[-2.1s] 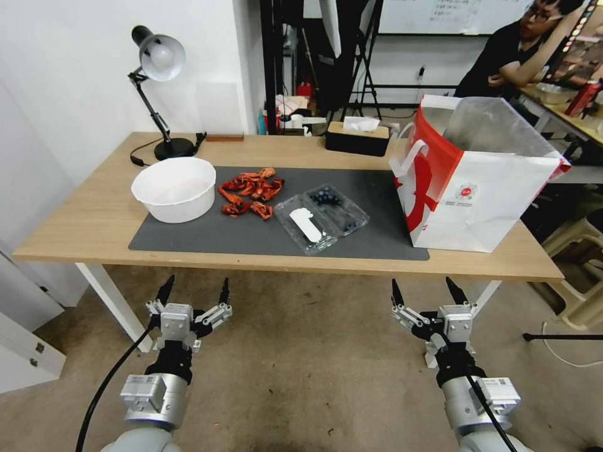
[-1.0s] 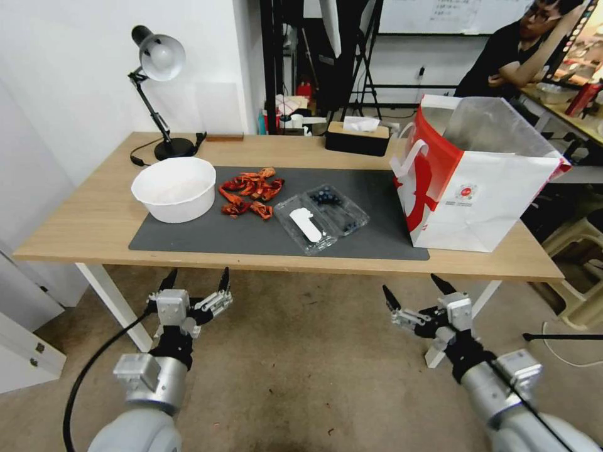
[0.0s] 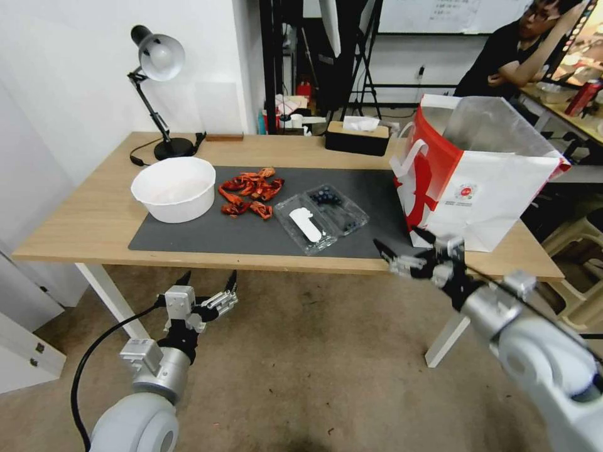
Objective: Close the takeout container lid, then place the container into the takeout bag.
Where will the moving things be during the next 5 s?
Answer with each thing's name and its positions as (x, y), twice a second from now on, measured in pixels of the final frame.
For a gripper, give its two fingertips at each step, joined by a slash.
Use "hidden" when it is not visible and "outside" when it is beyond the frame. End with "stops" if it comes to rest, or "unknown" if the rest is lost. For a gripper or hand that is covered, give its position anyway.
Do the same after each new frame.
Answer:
robot's left gripper: (193, 273)/(236, 272) (188, 279)/(232, 277) (187, 282)/(230, 281) (189, 285)/(232, 284) (190, 288)/(233, 288) (191, 291)/(234, 290) stops
robot's right gripper: (412, 229)/(376, 243) (373, 205)/(341, 216) (378, 188)/(343, 197) (378, 189)/(343, 197) (384, 192)/(350, 200) (386, 206)/(352, 213) (390, 210)/(356, 216) (390, 216)/(356, 221) (391, 221)/(356, 225) (387, 229)/(351, 232) (380, 235)/(344, 238)

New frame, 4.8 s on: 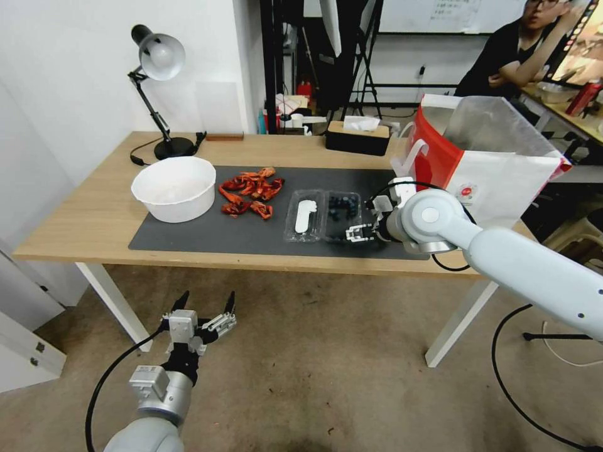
robot's left gripper: (190, 293)/(234, 293) (189, 295)/(233, 295) (187, 293)/(232, 293) (187, 293)/(231, 293) (192, 290)/(235, 289) (188, 277)/(229, 266) (252, 249)/(273, 220) (288, 242)/(311, 215) (302, 251)/(327, 225) stops
robot's right gripper: (382, 233)/(346, 236) (383, 232)/(347, 236) (378, 191)/(343, 193) (399, 187)/(363, 197) (449, 239)/(405, 244) (447, 270)/(404, 273) (438, 271)/(395, 274) (443, 276)/(400, 280) (446, 282)/(403, 284) stops

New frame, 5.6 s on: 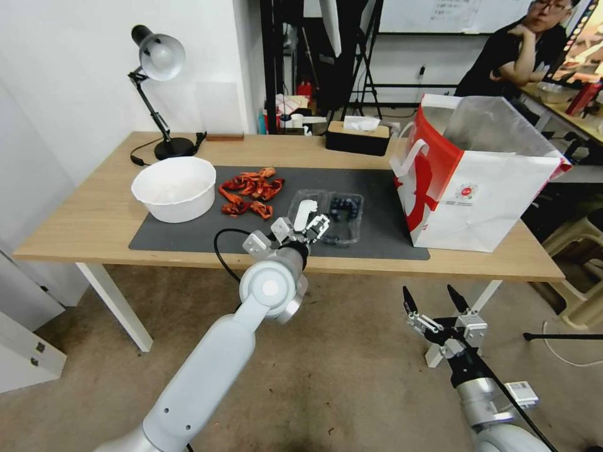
clear plastic takeout container: (323, 217) (329, 213) (336, 210) (341, 211) (344, 215) stops
robot's left gripper: (305, 242)/(328, 216) (305, 232)/(326, 205) (319, 219)/(342, 196) (334, 217)/(360, 196) (350, 224)/(368, 210) (348, 231)/(352, 228) (345, 232)/(345, 232) (358, 229)/(358, 229) (357, 229)/(358, 229) stops
robot's right gripper: (448, 286)/(405, 288) (448, 287)/(405, 289) (446, 288)/(404, 290) (447, 288)/(404, 290) (447, 287)/(404, 290) (439, 251)/(404, 251) (409, 225)/(393, 204) (410, 223)/(389, 200) (386, 227)/(364, 206) (371, 225)/(347, 205) (360, 230)/(340, 214)

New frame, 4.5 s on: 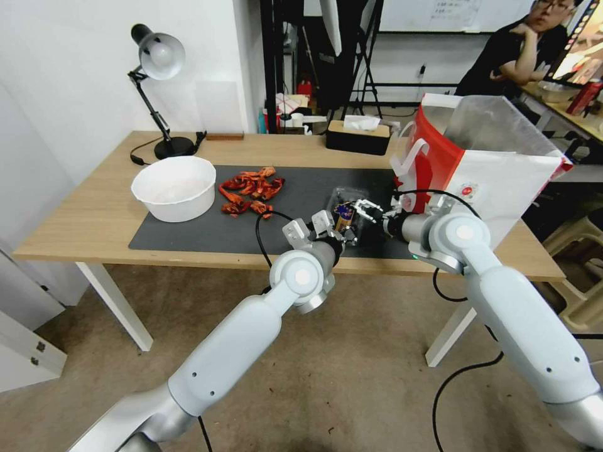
clear plastic takeout container: (345, 217) (341, 217) (342, 218) (343, 217) (343, 214) (357, 183) (382, 132) (406, 82) hidden hidden hidden
robot's left gripper: (356, 228)/(356, 228) (354, 227)/(354, 227) (350, 224)/(350, 224) (339, 221)/(340, 220) (290, 227)/(290, 227) (217, 248)/(231, 247) (195, 272)/(231, 271) (190, 282)/(231, 280) (196, 282)/(236, 280) stops
robot's right gripper: (371, 225)/(347, 205) (360, 230)/(340, 214) (352, 228)/(345, 222) (347, 221)/(347, 221) (348, 218)/(347, 218) (348, 211)/(348, 211) (348, 173)/(347, 172) (410, 89)/(410, 89) (506, 82)/(506, 82) (482, 125)/(468, 115) (483, 100)/(450, 79)

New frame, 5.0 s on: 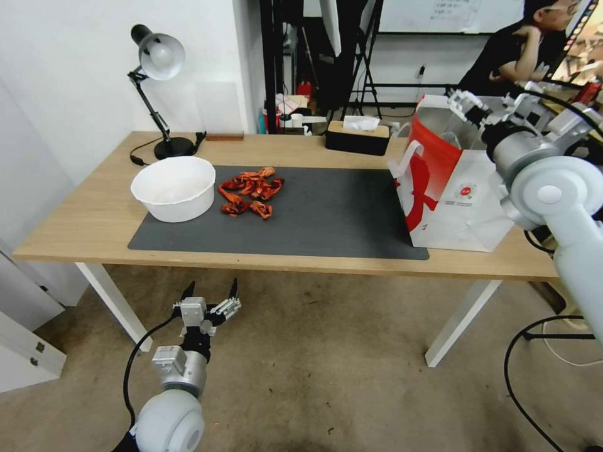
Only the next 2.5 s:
robot's right gripper: (483, 100)/(450, 79) (441, 125)/(400, 133) (452, 198)/(409, 206) (463, 267)/(420, 265) (455, 282)/(415, 277) (455, 281)/(415, 276)

